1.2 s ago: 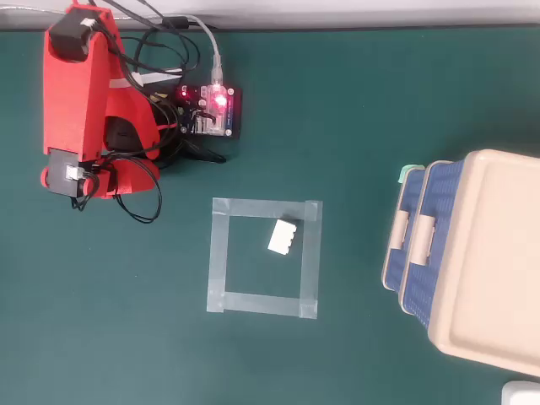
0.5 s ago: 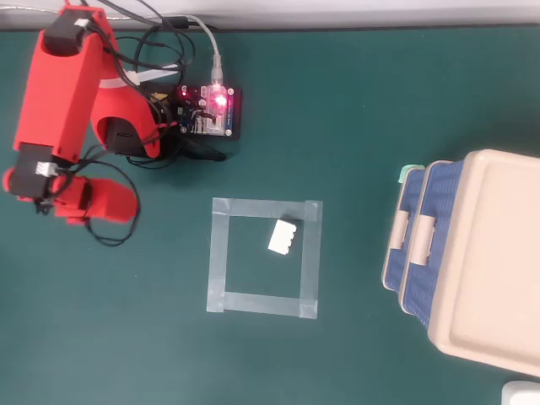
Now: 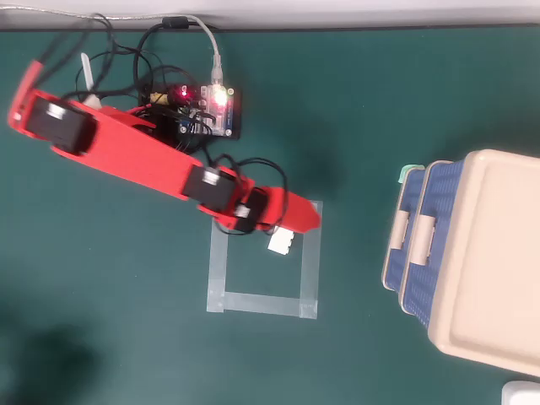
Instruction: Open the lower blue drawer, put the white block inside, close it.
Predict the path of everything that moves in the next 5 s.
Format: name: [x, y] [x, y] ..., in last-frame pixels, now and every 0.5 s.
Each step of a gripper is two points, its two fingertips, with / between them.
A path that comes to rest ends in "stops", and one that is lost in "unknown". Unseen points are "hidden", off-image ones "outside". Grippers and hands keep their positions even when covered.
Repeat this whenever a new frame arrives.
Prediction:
white block: [282, 237] [282, 237] [282, 237] [282, 237] [282, 237] [282, 237] [282, 237] hidden hidden hidden [334, 230]
blue drawer: [447, 237] [447, 237] [447, 237] [444, 236] [411, 231] [379, 226] [372, 225] stops
gripper: [286, 219]/[306, 218] [377, 233]/[387, 227] [406, 222]/[413, 218] [401, 217]/[404, 216] [320, 219]/[322, 219] [262, 214]/[278, 217] [259, 246]/[282, 253] [272, 240]/[294, 245] [276, 229]/[298, 232] [256, 223]/[269, 225] [361, 217]/[375, 217]

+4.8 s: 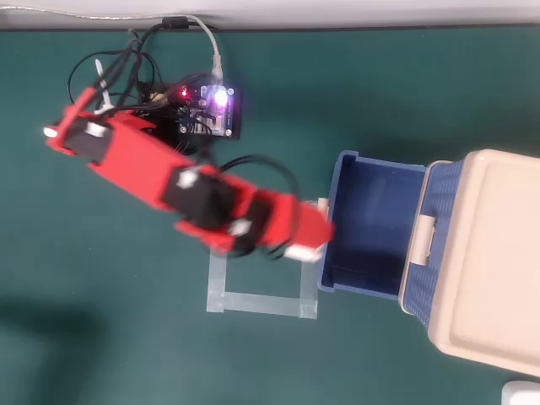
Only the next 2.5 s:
white block: [304, 249] [381, 202] [387, 204] hidden hidden hidden
blue drawer: [372, 225] [372, 225] [372, 225] [435, 235] [447, 237] [447, 237]
gripper: [304, 224]/[318, 225] [357, 215]/[380, 216] [265, 205]/[293, 206] [338, 235]/[363, 235] [346, 239]/[373, 240] [122, 216]/[149, 214]

